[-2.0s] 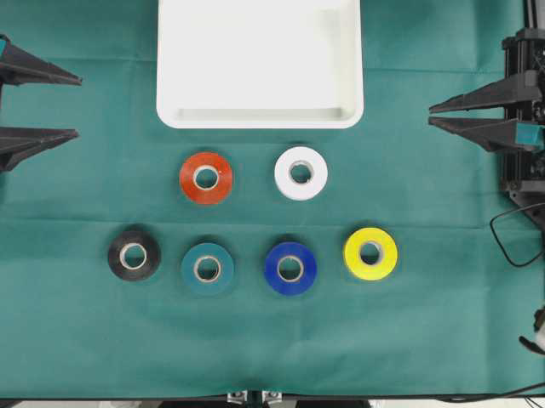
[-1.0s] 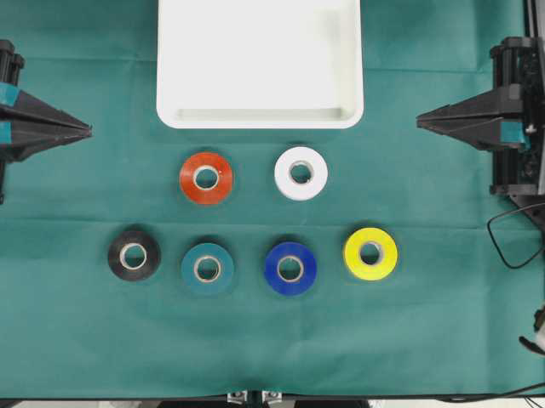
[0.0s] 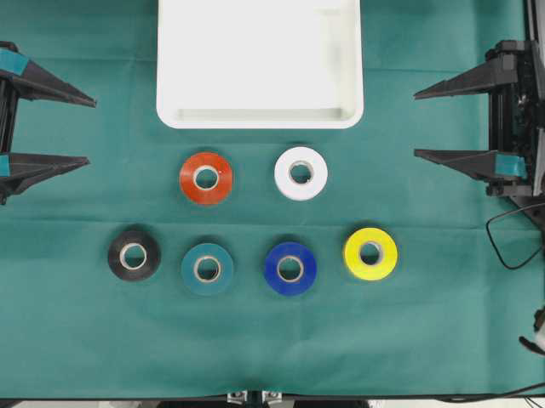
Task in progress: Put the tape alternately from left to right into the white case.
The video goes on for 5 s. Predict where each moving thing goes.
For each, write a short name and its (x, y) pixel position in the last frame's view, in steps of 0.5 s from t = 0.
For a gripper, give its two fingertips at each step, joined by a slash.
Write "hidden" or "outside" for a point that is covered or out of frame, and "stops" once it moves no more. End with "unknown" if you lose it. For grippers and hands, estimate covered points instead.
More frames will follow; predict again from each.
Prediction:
robot's left gripper: (88, 103)/(80, 162) (94, 108)/(85, 166) (135, 113)/(132, 165) (174, 130)/(173, 177) (177, 135)/(176, 181) stops
robot's right gripper: (422, 159)/(419, 93) (403, 162)/(400, 100) (378, 160)/(377, 100) (353, 167)/(354, 112) (336, 171)/(337, 117) (335, 180)/(336, 126) (332, 196)/(332, 144) (315, 202)/(315, 153) (311, 207)/(311, 160) (303, 209)/(304, 163) (301, 193)/(301, 177)

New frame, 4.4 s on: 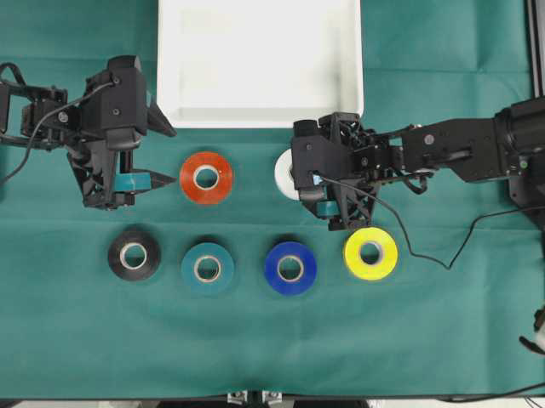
white tape roll: (301, 173) (299, 172) (297, 170) (295, 169) (295, 141) (304, 61) (312, 24) (316, 19) (311, 24) (308, 27) (308, 27)
robot's right gripper: (305, 208)/(305, 163) (300, 200)/(301, 171) (301, 192)/(301, 176) (297, 198)/(296, 180) (294, 177)/(294, 158) (297, 78)/(302, 60) (306, 47)/(312, 31) (308, 45)/(315, 30) (295, 52)/(313, 11) (295, 51)/(312, 11) (292, 94)/(302, 46)

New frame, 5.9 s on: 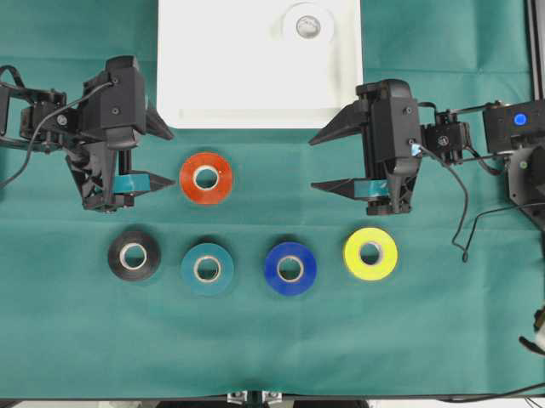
teal tape roll: (207, 269) (207, 269) (207, 269) (207, 269) (207, 269) (207, 269) (207, 269) (207, 263) (208, 258) (207, 266) (202, 246)
robot's left gripper: (174, 137)/(174, 183) (173, 147)/(174, 192) (178, 194)/(182, 236) (188, 229)/(196, 270) (194, 232)/(206, 270) (194, 228)/(208, 265) (201, 230)/(215, 266) (206, 242)/(208, 248) (206, 244)/(208, 248) (203, 249)/(204, 253) (204, 234)/(205, 238)

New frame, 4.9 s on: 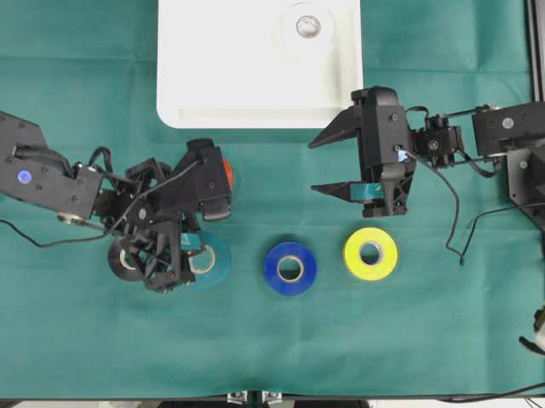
teal tape roll: (202, 259) (204, 179) (201, 113) (202, 91) (205, 83) stops
robot's left gripper: (204, 241)/(204, 245) (205, 161)/(205, 165) (202, 91)/(203, 94) (203, 67)/(204, 71) (207, 63)/(208, 67) (203, 43)/(215, 97) (202, 47)/(214, 103) (196, 99)/(195, 161) (215, 139)/(206, 204) (211, 165)/(199, 230) (209, 165)/(198, 230)

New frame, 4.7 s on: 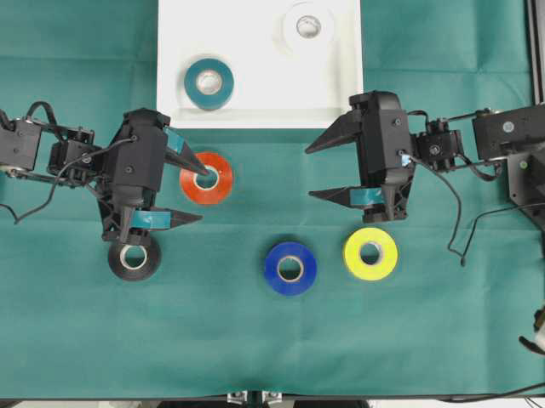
yellow tape roll: (370, 253) (370, 253) (370, 253) (370, 253) (370, 253) (370, 253) (370, 253) (370, 253) (362, 253) (358, 250) (342, 207)
robot's right gripper: (314, 197)/(312, 150) (315, 201)/(312, 154) (323, 240)/(315, 192) (328, 245)/(320, 198) (358, 250)/(357, 206) (372, 257)/(374, 214) (374, 254)/(377, 212) (367, 254)/(371, 213) (360, 244)/(361, 228) (357, 245)/(357, 228) (342, 204)/(343, 187)

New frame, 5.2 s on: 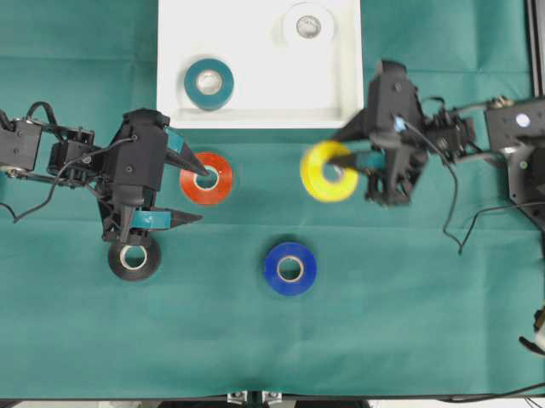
yellow tape roll: (330, 172) (287, 106) (269, 72) (265, 74) stops
robot's left gripper: (209, 166)/(198, 230) (209, 166)/(198, 230) (209, 166)/(198, 230) (209, 166)/(198, 230) (209, 166)/(198, 230) (209, 166)/(198, 230) (209, 166)/(198, 230) (209, 166)/(198, 230) (209, 166)/(198, 230) (205, 160)/(196, 224) (188, 144)/(203, 196)
robot's right gripper: (331, 164)/(334, 147) (286, 94)/(290, 78) (269, 62)/(275, 48) (265, 65)/(271, 50) (260, 79)/(276, 37) (260, 78)/(276, 38) (265, 104)/(276, 61) (284, 167)/(286, 119) (298, 201)/(294, 152) stops

